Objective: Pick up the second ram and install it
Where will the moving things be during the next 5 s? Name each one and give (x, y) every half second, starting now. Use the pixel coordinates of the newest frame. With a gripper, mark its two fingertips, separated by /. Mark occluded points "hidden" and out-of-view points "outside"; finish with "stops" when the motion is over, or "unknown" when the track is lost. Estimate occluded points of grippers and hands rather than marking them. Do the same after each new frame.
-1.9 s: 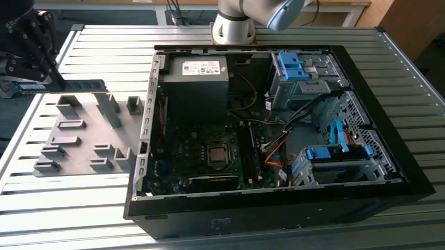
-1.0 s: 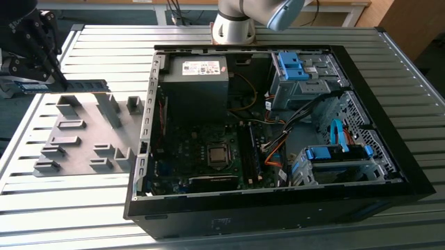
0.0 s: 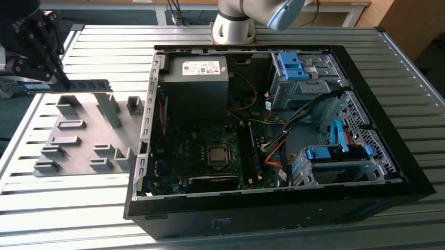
blue RAM stick: (66, 86) (68, 86) (69, 86) (70, 86) (72, 86) (73, 86) (75, 86) (77, 86) (80, 86) (83, 85) (85, 85)
gripper: (67, 89)/(66, 91) (68, 89)/(67, 91) (70, 89)/(69, 91) (71, 89)/(70, 91) (73, 89)/(72, 91) (74, 89)/(74, 91) (76, 89)/(75, 91) (77, 89)/(77, 91) (80, 89)/(80, 91) (84, 89)/(83, 91) (85, 89)/(84, 91)

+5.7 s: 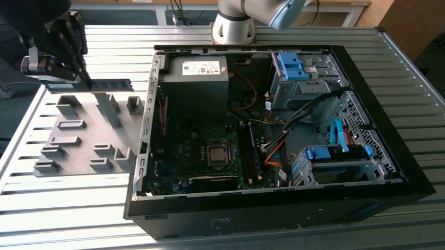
blue RAM stick: (88, 85) (91, 85) (95, 85) (98, 85) (101, 85) (104, 85) (107, 85) (110, 85) (113, 85) (116, 85) (119, 85)
gripper: (88, 89)/(87, 91) (91, 89)/(91, 91) (95, 89)/(94, 91) (98, 89)/(97, 90) (101, 89)/(100, 90) (104, 89)/(104, 90) (107, 89)/(106, 90) (110, 89)/(109, 90) (113, 88)/(112, 90) (116, 88)/(115, 90) (119, 88)/(118, 90)

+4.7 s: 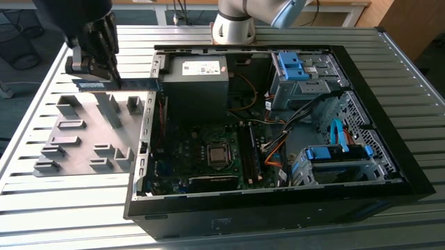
blue RAM stick: (118, 85) (121, 85) (124, 85) (127, 85) (131, 85) (133, 85) (136, 84) (138, 84) (141, 84) (144, 84) (147, 84)
gripper: (117, 88)/(117, 90) (120, 88)/(120, 90) (123, 88)/(123, 90) (126, 88)/(126, 90) (129, 88)/(129, 90) (132, 88)/(132, 90) (135, 88)/(134, 90) (138, 88)/(137, 90) (140, 88)/(140, 90) (143, 88)/(143, 90) (146, 88)/(146, 90)

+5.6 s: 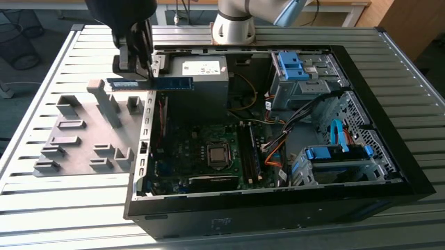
blue RAM stick: (151, 84) (153, 84) (156, 84) (159, 84) (162, 83) (165, 83) (168, 83) (171, 83) (175, 83) (178, 83) (181, 83)
gripper: (149, 88)/(149, 90) (152, 88)/(152, 89) (155, 88)/(155, 89) (158, 88)/(158, 89) (160, 88)/(160, 89) (163, 88)/(163, 89) (166, 87)/(166, 89) (169, 87)/(169, 89) (172, 87)/(172, 89) (175, 87)/(175, 89) (178, 87)/(178, 89)

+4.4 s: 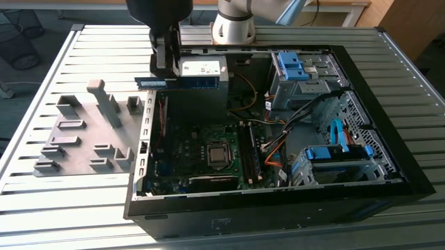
blue RAM stick: (177, 83) (181, 83) (184, 83) (187, 83) (190, 83) (194, 83) (197, 83) (201, 83) (205, 83) (209, 83) (214, 83)
gripper: (175, 87)/(175, 89) (178, 87)/(177, 89) (181, 87)/(181, 89) (185, 87)/(185, 89) (188, 87)/(188, 89) (191, 87)/(191, 89) (194, 87)/(194, 89) (197, 87)/(197, 88) (201, 87)/(201, 88) (206, 87)/(206, 88) (210, 87)/(210, 88)

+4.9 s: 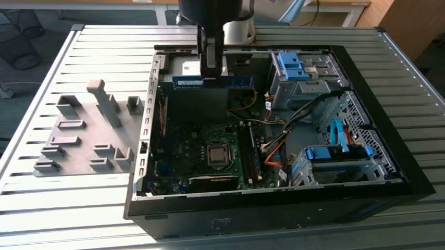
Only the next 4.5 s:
blue RAM stick: (213, 83) (217, 82) (219, 82) (220, 82) (223, 82) (226, 82) (229, 82) (238, 81) (243, 81) (245, 81)
gripper: (210, 87)/(210, 88) (213, 86)/(213, 88) (215, 86)/(216, 88) (216, 86)/(216, 88) (216, 86)/(216, 88) (218, 86)/(218, 88) (225, 86)/(225, 88) (233, 86)/(233, 88) (240, 86)/(240, 88) (240, 86)/(240, 88)

